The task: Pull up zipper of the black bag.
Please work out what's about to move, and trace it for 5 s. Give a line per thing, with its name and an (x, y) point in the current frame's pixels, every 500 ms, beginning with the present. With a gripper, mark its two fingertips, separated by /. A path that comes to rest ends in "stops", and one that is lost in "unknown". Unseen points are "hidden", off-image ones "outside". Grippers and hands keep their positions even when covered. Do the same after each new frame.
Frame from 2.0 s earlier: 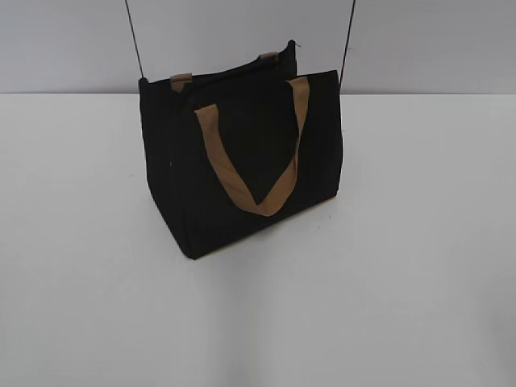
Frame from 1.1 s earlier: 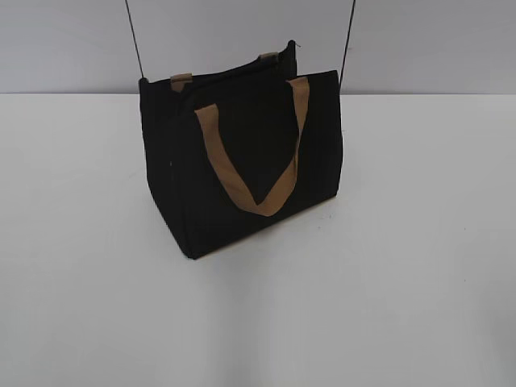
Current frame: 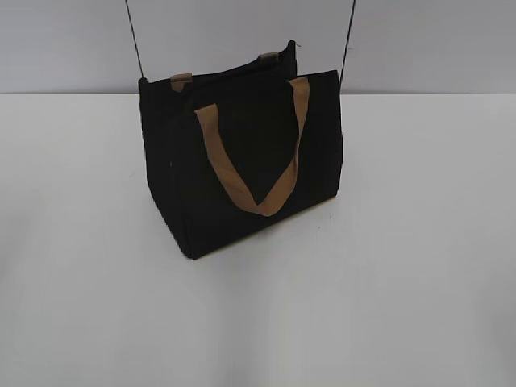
robot's left gripper: outside outside outside/(33, 115) (65, 149)/(94, 155) (134, 195)/(155, 206) (162, 180)/(181, 192) (170, 182)/(187, 192) (173, 183)/(184, 189) (176, 183)/(176, 183) (165, 189)/(166, 189) (136, 136)/(137, 136)

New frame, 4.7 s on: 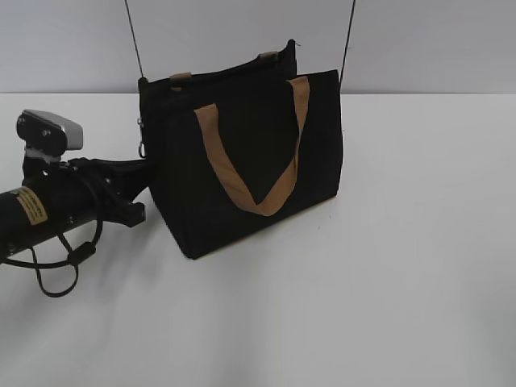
robot's left gripper: (153, 169)/(154, 170) (117, 118)/(118, 119) (78, 86)/(79, 87) (65, 63)/(66, 64) (63, 43)/(63, 44) (62, 41)/(63, 42) (63, 35)/(63, 36) stops
robot's right gripper: outside outside (498, 198)/outside (423, 84)/(442, 70) (273, 113)/(293, 97) (169, 106)/(191, 91) (135, 99)/(158, 85) (133, 95)/(157, 83) (127, 85)/(148, 78) (128, 91)/(145, 86) (136, 88)/(136, 88)

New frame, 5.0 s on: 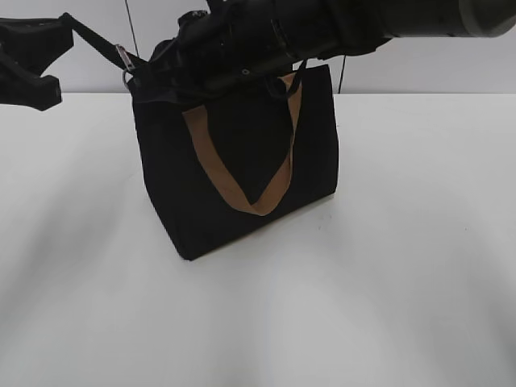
robot's left gripper: (63, 32)/(64, 32) (63, 35)/(64, 36) (64, 38)/(65, 39) (59, 34)/(60, 34) (56, 34)/(57, 34) (56, 38)/(57, 39) (54, 36)/(55, 37) (53, 36)/(54, 36) (53, 37)/(54, 37) (52, 47)/(55, 48) (30, 76)/(67, 81)
robot's right gripper: (136, 88)/(136, 88) (143, 100)/(143, 100) (168, 72)/(168, 72) (192, 69)/(192, 69) (214, 85)/(214, 85) (254, 73)/(254, 73) (279, 62)/(279, 62) (308, 54)/(308, 54) (303, 55)/(304, 55) (283, 53)/(306, 53) (306, 56)/(331, 49)

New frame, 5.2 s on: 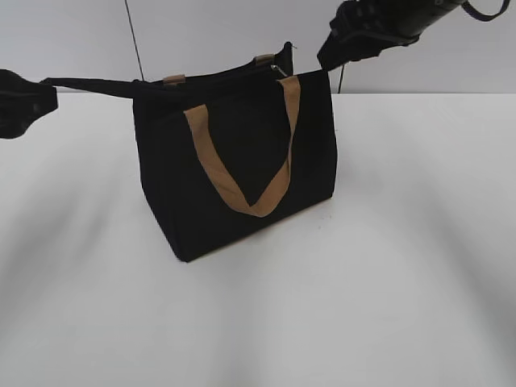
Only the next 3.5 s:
robot's left gripper: (15, 96)/(53, 97) outside/(11, 157) outside/(6, 189) outside outside outside stops
robot's right gripper: (325, 67)/(350, 59) (379, 114)/(408, 107) (494, 115)/outside outside outside outside stops

